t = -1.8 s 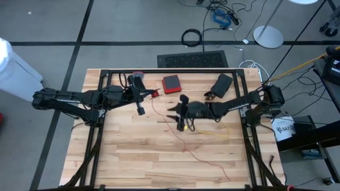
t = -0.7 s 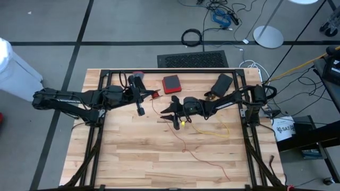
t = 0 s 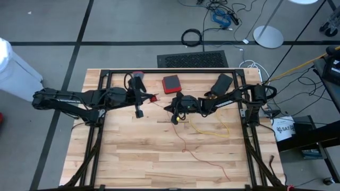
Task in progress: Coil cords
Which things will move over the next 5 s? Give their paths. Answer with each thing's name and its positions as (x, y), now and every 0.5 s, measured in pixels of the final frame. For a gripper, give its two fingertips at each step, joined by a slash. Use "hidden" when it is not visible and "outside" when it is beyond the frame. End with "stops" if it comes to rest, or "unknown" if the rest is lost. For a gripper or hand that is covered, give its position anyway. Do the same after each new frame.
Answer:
red wire spool: (153, 99) (147, 105) (151, 106) (165, 101) (171, 97) (172, 99) (170, 99) (165, 104) (161, 115) (158, 119) (157, 120)
robot's left gripper: (153, 94)/(153, 94) (148, 100)/(148, 100) (151, 102)/(151, 102) (166, 98)/(166, 98) (170, 92)/(170, 92) (171, 94)/(171, 94) (168, 94)/(168, 94) (163, 97)/(163, 97) (161, 110)/(161, 110) (158, 114)/(158, 114) (158, 115)/(158, 115)
robot's right gripper: (165, 108)/(165, 108) (165, 104)/(165, 104) (164, 106)/(164, 106) (165, 107)/(165, 107) (166, 106)/(166, 106) (167, 106)/(167, 106) (168, 106)/(168, 105) (168, 110)/(168, 109) (168, 116)/(168, 114) (169, 122)/(169, 120) (169, 124)/(169, 122)

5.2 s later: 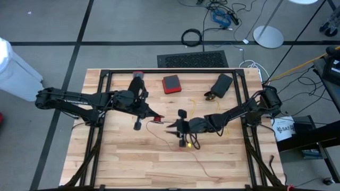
red wire spool: (157, 120) (157, 120) (157, 120) (157, 120) (157, 120) (154, 122) (153, 119) (162, 111) (169, 103) (173, 97) (176, 97)
thin red wire: (181, 150) (181, 150) (181, 150) (180, 149) (180, 149) (182, 147) (187, 143) (187, 140) (186, 137) (186, 134) (186, 133)
robot's left gripper: (158, 115)/(158, 115) (158, 115)/(158, 115) (158, 115)/(158, 115) (158, 115)/(158, 115) (158, 115)/(158, 115) (156, 117)/(156, 117) (153, 115)/(153, 115) (162, 107)/(162, 107) (170, 98)/(170, 98) (172, 92)/(172, 92) (175, 93)/(175, 93)
robot's right gripper: (167, 131)/(167, 127) (163, 138)/(163, 135) (161, 140)/(160, 136) (158, 138)/(158, 135) (158, 135)/(158, 135) (162, 125)/(162, 125) (166, 120)/(166, 120) (165, 119)/(165, 119) (167, 110)/(167, 110) (171, 105)/(171, 105) (174, 103)/(174, 103)

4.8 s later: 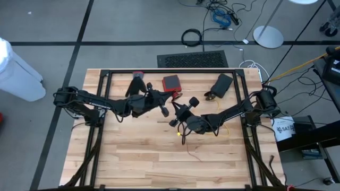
red wire spool: (176, 95) (176, 98) (172, 98) (166, 99) (163, 105) (160, 112) (165, 106) (171, 98) (177, 90) stops
thin red wire: (186, 133) (185, 133) (183, 132) (182, 130) (181, 130) (180, 130) (181, 127) (183, 123) (185, 119) (184, 116) (182, 115)
robot's left gripper: (173, 91)/(173, 91) (174, 95)/(174, 95) (170, 93)/(170, 93) (164, 93)/(164, 93) (164, 96)/(164, 96) (161, 105)/(161, 105) (159, 108)/(159, 108) (169, 98)/(169, 98) (175, 87)/(175, 87) (175, 83)/(175, 83) (178, 87)/(178, 87)
robot's right gripper: (173, 102)/(173, 102) (174, 104)/(174, 104) (173, 106)/(175, 104) (171, 110)/(172, 108) (171, 109)/(171, 109) (172, 110)/(172, 109) (173, 107)/(173, 107) (175, 106)/(175, 106) (177, 100)/(177, 100) (177, 95)/(177, 95) (177, 96)/(177, 96)

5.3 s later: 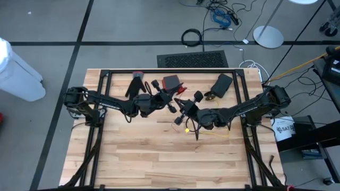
red wire spool: (181, 89) (181, 90) (182, 91) (183, 94) (184, 96) (185, 94) (182, 99) (179, 103) (176, 108) (175, 109) (171, 115)
thin red wire: (181, 114) (180, 114) (179, 114) (177, 114) (177, 115) (179, 115) (177, 117) (175, 119) (173, 121) (175, 121) (178, 123)
robot's left gripper: (178, 86)/(178, 86) (178, 85)/(178, 85) (179, 88)/(179, 88) (181, 90)/(181, 90) (182, 92)/(182, 92) (182, 91)/(182, 91) (179, 88)/(179, 88) (180, 103)/(180, 103) (174, 103)/(174, 103) (174, 103)/(174, 103) (172, 110)/(172, 110)
robot's right gripper: (175, 98)/(175, 98) (175, 99)/(175, 99) (174, 101)/(174, 101) (172, 105)/(172, 105) (174, 108)/(174, 108) (177, 107)/(177, 107) (176, 107)/(176, 107) (176, 113)/(176, 113) (175, 120)/(175, 119) (177, 120)/(177, 120) (178, 116)/(178, 116)

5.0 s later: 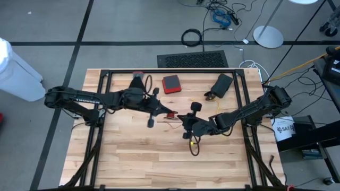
red wire spool: (171, 116) (167, 115) (165, 111) (163, 110) (170, 104) (178, 98) (181, 97) (182, 100) (180, 105) (177, 109) (175, 114)
thin red wire: (178, 123) (179, 122) (181, 120) (182, 119) (179, 115) (176, 112) (176, 110) (177, 112) (173, 116) (166, 121) (162, 125)
robot's left gripper: (171, 110)/(171, 111) (167, 107)/(167, 107) (165, 107)/(165, 108) (163, 107)/(163, 107) (171, 100)/(171, 101) (178, 94)/(178, 95) (179, 92)/(179, 92) (181, 95)/(181, 95) (178, 99)/(178, 100) (176, 102)/(176, 103) (175, 109)/(175, 110)
robot's right gripper: (178, 115)/(178, 115) (179, 114)/(179, 114) (184, 114)/(184, 114) (187, 116)/(187, 116) (180, 113)/(180, 113) (174, 110)/(174, 110) (173, 107)/(173, 107) (179, 106)/(179, 106) (180, 108)/(181, 108) (179, 115)/(179, 115) (178, 121)/(178, 121)

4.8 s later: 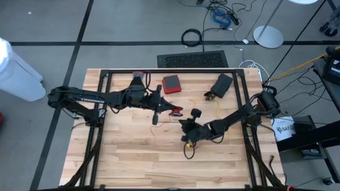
red wire spool: (176, 112) (174, 117) (174, 119) (174, 120) (174, 120) (174, 120) (174, 120) (174, 120) (171, 122) (166, 124) (162, 114)
thin red wire: (162, 124) (161, 127) (160, 128) (159, 129) (159, 129) (159, 129) (159, 129) (159, 130) (159, 129) (160, 128) (173, 120)
robot's left gripper: (176, 106)/(176, 107) (175, 112)/(175, 112) (175, 114)/(174, 114) (175, 114)/(175, 114) (175, 114)/(175, 114) (175, 114)/(174, 114) (175, 114)/(174, 114) (174, 115)/(174, 115) (174, 117)/(173, 117) (168, 118)/(167, 119) (163, 110)/(163, 110)
robot's right gripper: (180, 120)/(180, 120) (174, 125)/(174, 125) (158, 131)/(158, 127) (153, 132)/(152, 128) (153, 132)/(152, 129) (154, 137)/(153, 134) (153, 136)/(153, 132) (153, 134)/(153, 133) (153, 131)/(153, 131) (162, 123)/(162, 123) (170, 122)/(170, 122)

